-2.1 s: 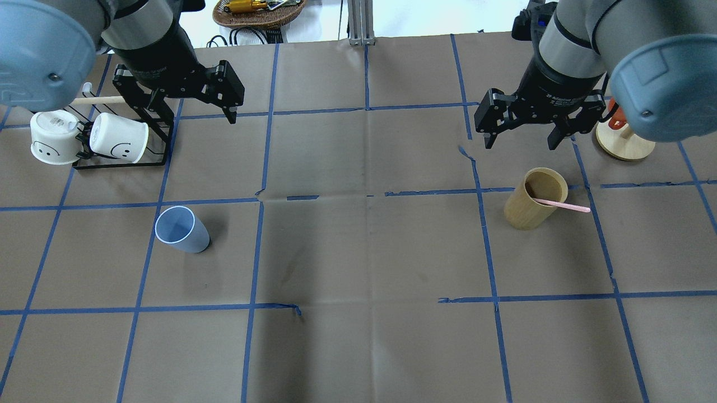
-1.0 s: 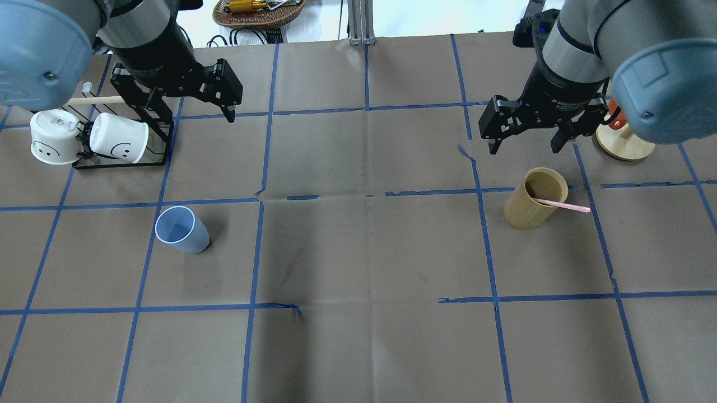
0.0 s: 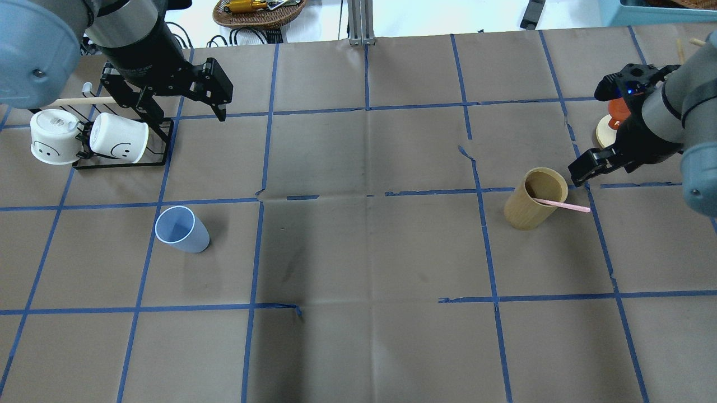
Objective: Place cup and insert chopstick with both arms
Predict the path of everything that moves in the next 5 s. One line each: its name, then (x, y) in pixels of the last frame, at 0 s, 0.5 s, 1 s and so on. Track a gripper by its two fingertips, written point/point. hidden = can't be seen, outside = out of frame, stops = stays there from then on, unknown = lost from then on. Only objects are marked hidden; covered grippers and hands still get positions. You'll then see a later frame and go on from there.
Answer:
pink chopstick: (557, 204) (557, 204) (557, 204) (557, 204) (557, 204) (557, 204) (557, 204) (557, 204) (557, 204) (558, 196) (569, 178)
robot's right gripper: (577, 180)/(625, 168) (561, 185)/(610, 174) (545, 200)/(590, 184) (538, 203)/(580, 188) (540, 212)/(581, 195) (552, 224)/(583, 211) (560, 222)/(583, 213) (560, 219)/(581, 211) (567, 217)/(575, 214) (572, 211)/(576, 210) (590, 191)/(594, 190)

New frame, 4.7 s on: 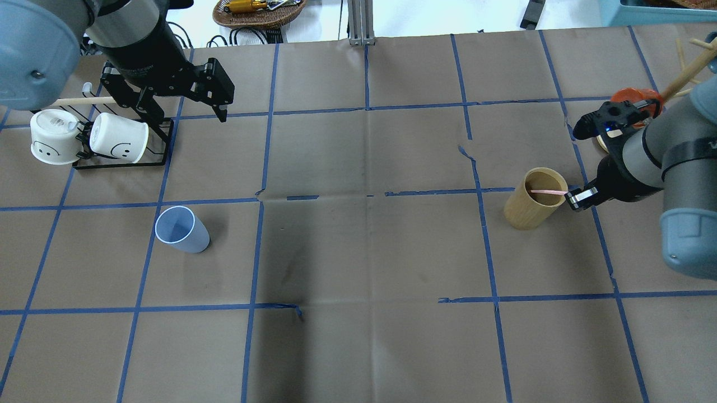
pink chopstick: (559, 193) (575, 170) (587, 152) (570, 149) (536, 151) (519, 155) (501, 158) (498, 159) (493, 161) stops
robot's left gripper: (164, 119)/(222, 117) (164, 119)/(221, 117) (163, 118)/(220, 115) (163, 118)/(220, 115) (163, 118)/(220, 115) (162, 118)/(219, 116) (170, 142)/(224, 140) (164, 175)/(214, 173) (167, 211)/(211, 210) (173, 223)/(215, 222) (181, 227)/(218, 226)
robot's right gripper: (577, 206)/(580, 204) (602, 182)/(606, 181) (624, 160)/(628, 159) (598, 160)/(603, 159) (565, 161)/(570, 160) (543, 165)/(548, 164) (521, 169)/(526, 168) (517, 170)/(522, 169) (511, 172)/(516, 172) stops

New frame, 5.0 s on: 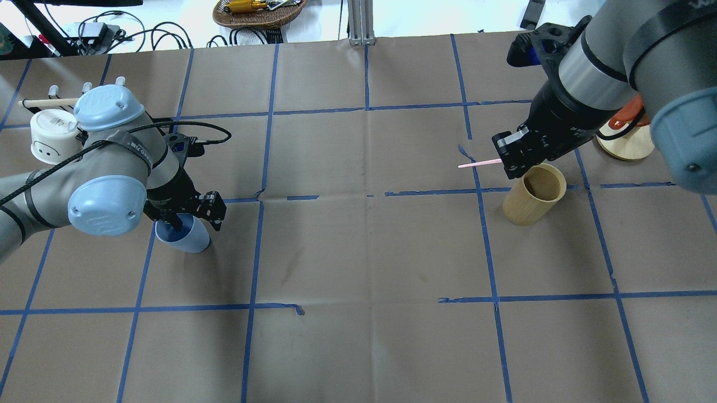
light blue cup: (183, 229) (185, 228) (192, 214) (243, 190) (306, 175) (349, 180) (360, 181) stops
pink chopstick: (491, 161) (491, 161) (489, 162) (488, 162) (488, 162) (488, 163) (488, 162) (486, 158) (473, 150) (460, 141) (434, 149)
robot's left gripper: (181, 226)/(218, 226) (196, 225)/(204, 225) (203, 211)/(205, 211) (253, 178)/(255, 178) (326, 163)/(328, 162) (365, 174)/(367, 174) (378, 178)/(380, 178) (372, 171)/(389, 170) (346, 143)/(387, 139) (270, 131)/(317, 124) (210, 147)/(266, 138)
robot's right gripper: (509, 173)/(514, 172) (509, 174)/(513, 173) (508, 174)/(512, 173) (506, 173)/(511, 172) (508, 173)/(512, 172) (508, 175)/(512, 174) (507, 172)/(512, 171) (507, 171)/(512, 170) (509, 154)/(514, 153) (483, 152)/(488, 151) (431, 174)/(436, 173)

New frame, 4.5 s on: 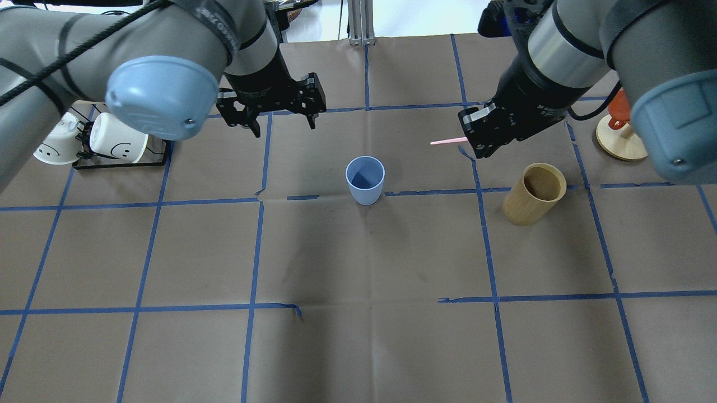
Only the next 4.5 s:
pink chopstick: (459, 140) (431, 150) (403, 160) (379, 167) (377, 173) (366, 176) (363, 183) stops
robot's left gripper: (264, 132)/(312, 124) (206, 149)/(262, 140) (192, 154)/(249, 145) (191, 155)/(249, 146) stops
robot's right gripper: (478, 153)/(483, 152) (428, 175)/(433, 175) (399, 184)/(404, 183) (391, 174)/(395, 174) (391, 178)/(395, 178) (387, 180)/(394, 181) (370, 165)/(414, 168) (421, 133)/(474, 135) (475, 148)/(534, 149) (484, 160)/(544, 161)

